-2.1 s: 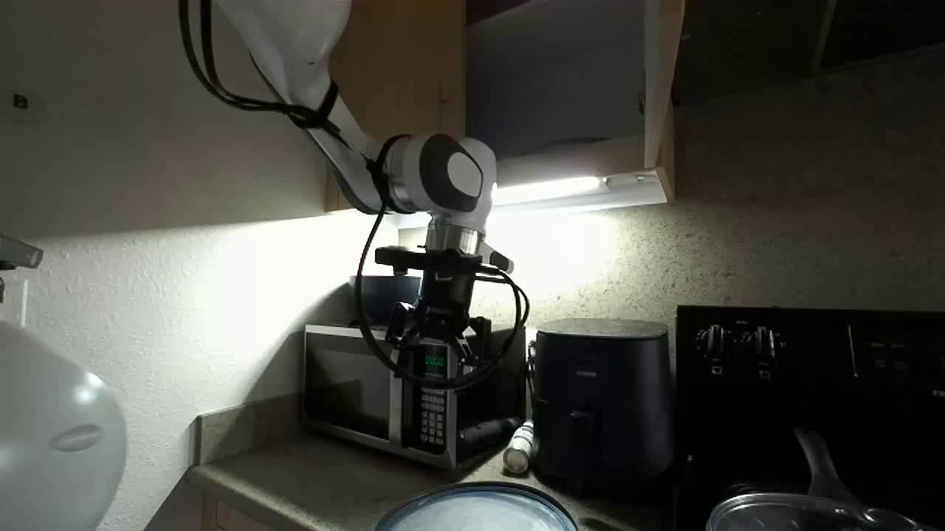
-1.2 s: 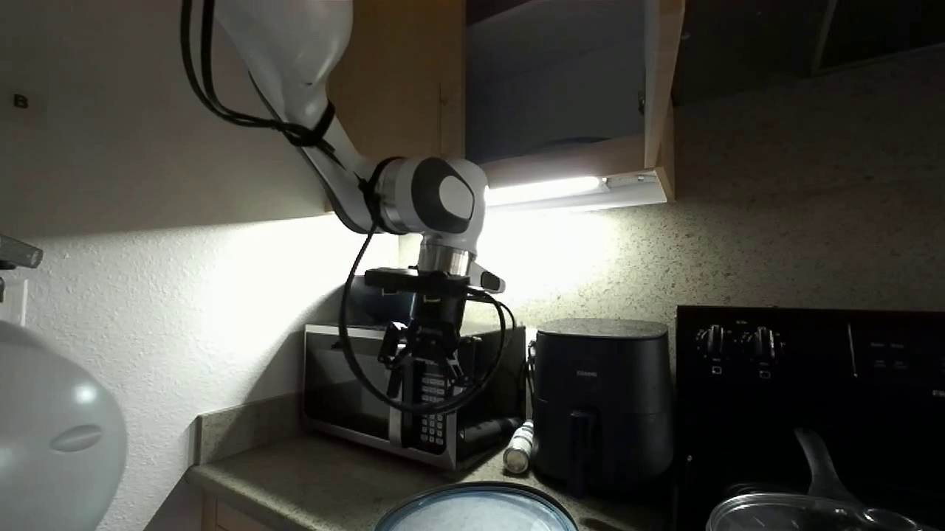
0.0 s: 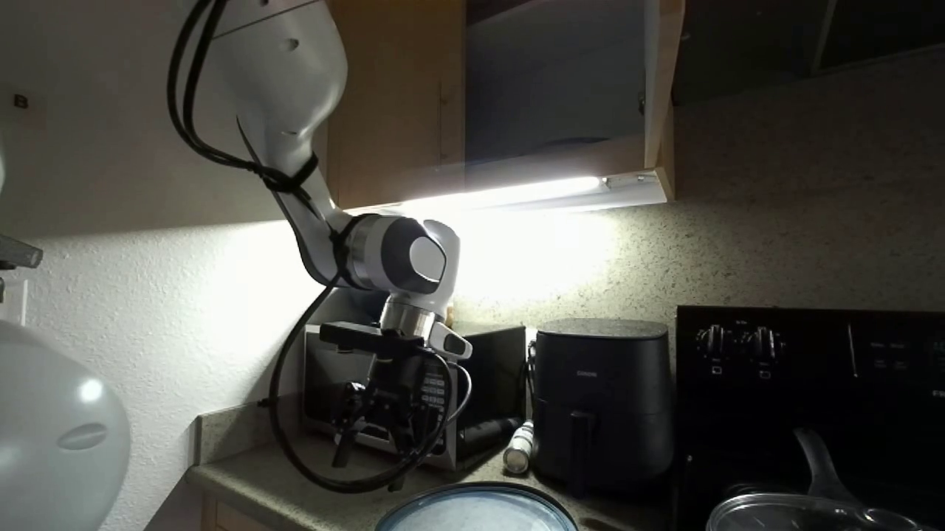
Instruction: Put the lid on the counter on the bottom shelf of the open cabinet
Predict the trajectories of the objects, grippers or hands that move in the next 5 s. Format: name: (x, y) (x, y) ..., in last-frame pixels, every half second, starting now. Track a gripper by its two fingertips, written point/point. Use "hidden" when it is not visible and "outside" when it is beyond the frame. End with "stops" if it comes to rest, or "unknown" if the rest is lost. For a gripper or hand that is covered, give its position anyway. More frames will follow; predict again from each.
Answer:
gripper: (393, 490)/(342, 469) outside/(313, 522) outside outside outside outside outside outside outside outside outside

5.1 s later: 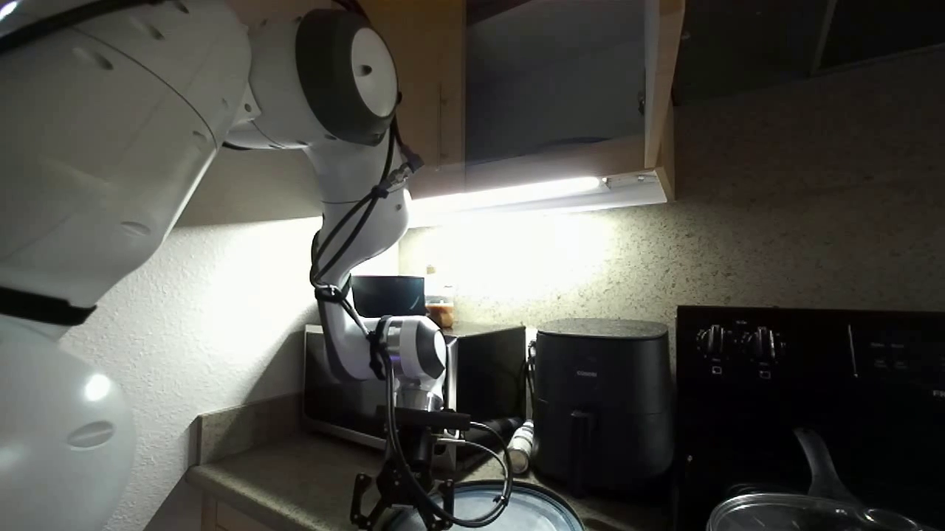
clear round lid with dark rim: (483, 527) (494, 528) (492, 530) (487, 530) (499, 530) (497, 530) (495, 530) (498, 530) (510, 528) stops
gripper: outside outside outside (391, 526)/(378, 523) (408, 525)/(365, 516) (424, 530)/(365, 520) outside outside outside (415, 525)/(405, 523) (399, 466)/(388, 465)

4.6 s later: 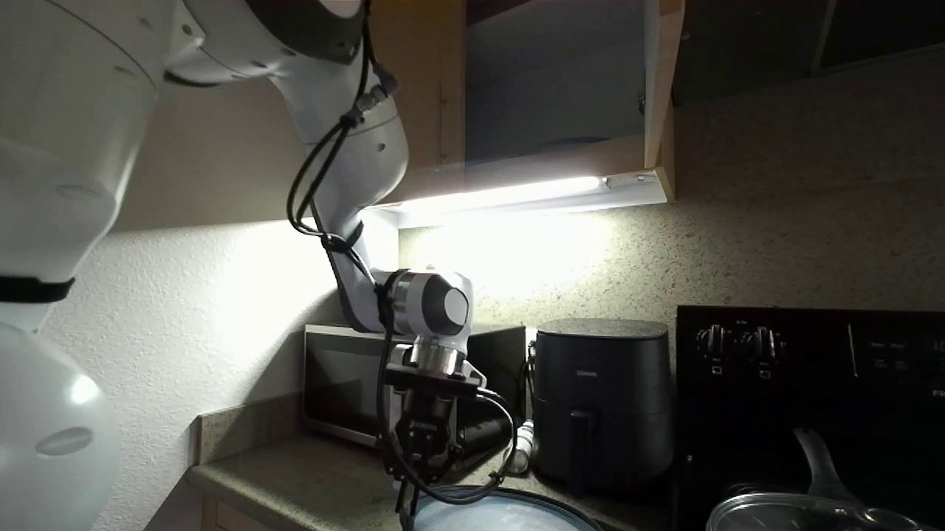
gripper: (413, 516)/(402, 514) (397, 461)/(385, 460) (403, 463)/(379, 460) (423, 473)/(373, 467) (424, 497)/(364, 488) (418, 510)/(357, 505) outside outside outside outside outside

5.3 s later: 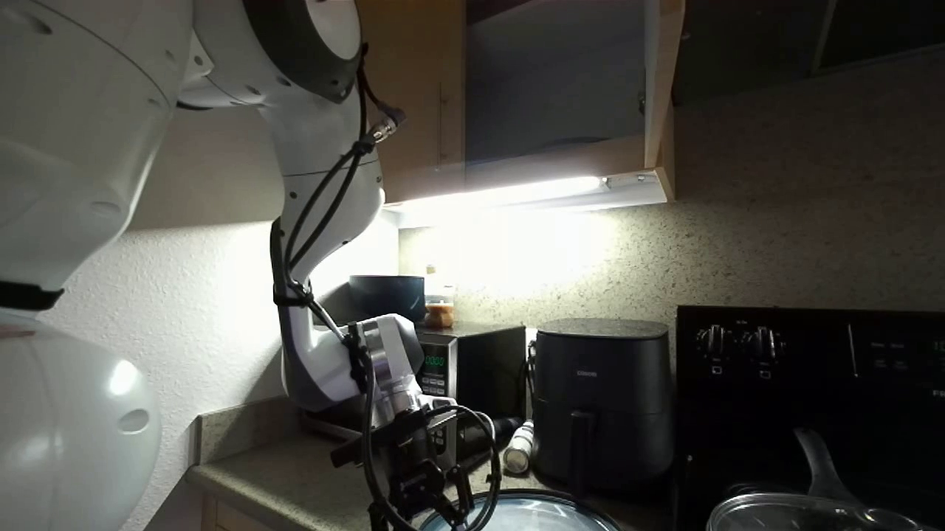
clear round lid with dark rim: (521, 530) (538, 530) (531, 528) (522, 527) (514, 519) (508, 489) (514, 468) (517, 435) (531, 339) (537, 314) (539, 225)
gripper: outside outside outside (425, 474)/(416, 478) (424, 482)/(416, 486) (415, 434)/(408, 438) (413, 410)/(409, 414) (422, 391)/(418, 395) (439, 281)/(435, 285) (440, 268)/(436, 272) (443, 197)/(439, 201)

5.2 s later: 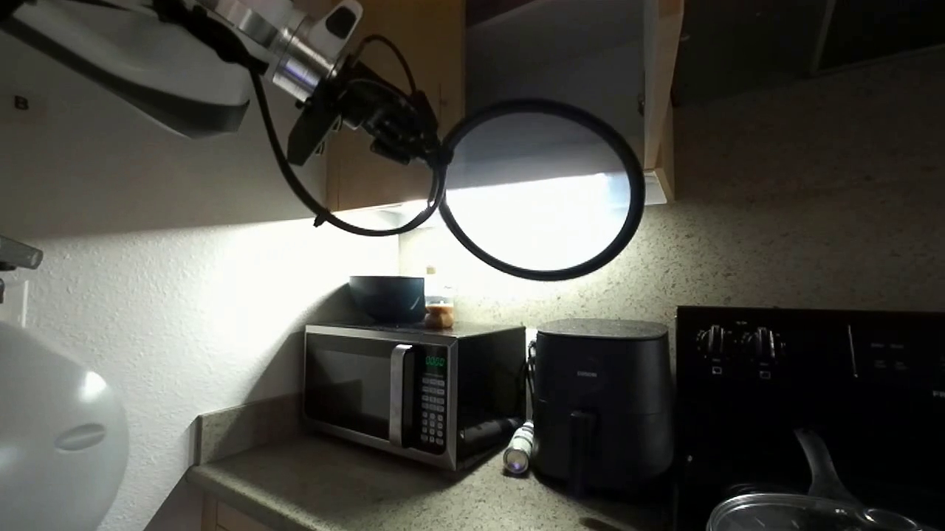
clear round lid with dark rim: (539, 189) (540, 180) (481, 161) (488, 131) (494, 102) (487, 74) (474, 57) (493, 63) (511, 68) (501, 76) (506, 91)
gripper: (451, 158)/(446, 162) (456, 146)/(451, 149) (434, 98)/(429, 101) (453, 33)/(447, 35) (460, 37)/(454, 38) (448, 6)/(443, 7) (440, 4)/(435, 6) (461, 14)/(456, 15) (475, 27)/(470, 29) (453, 42)/(449, 45) (461, 50)/(457, 53)

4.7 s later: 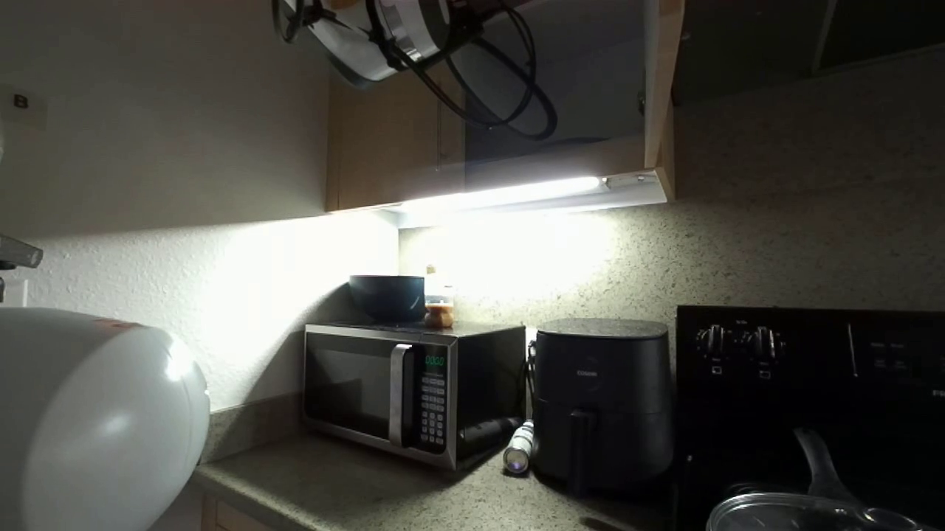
clear round lid with dark rim: (496, 83) (511, 97) (528, 106) (553, 108) (571, 109) (570, 116) (569, 115) (566, 111) (563, 105) (546, 109) (528, 114)
gripper: (455, 41)/(451, 44) (465, 63)/(461, 65) (471, 79)/(467, 82) (507, 85)/(500, 90) (526, 88)/(503, 105) (533, 84)/(498, 109) (534, 67)/(498, 93) (534, 61)/(502, 82) (523, 65)/(509, 73) (504, 68)/(502, 69) (468, 83)/(466, 84)

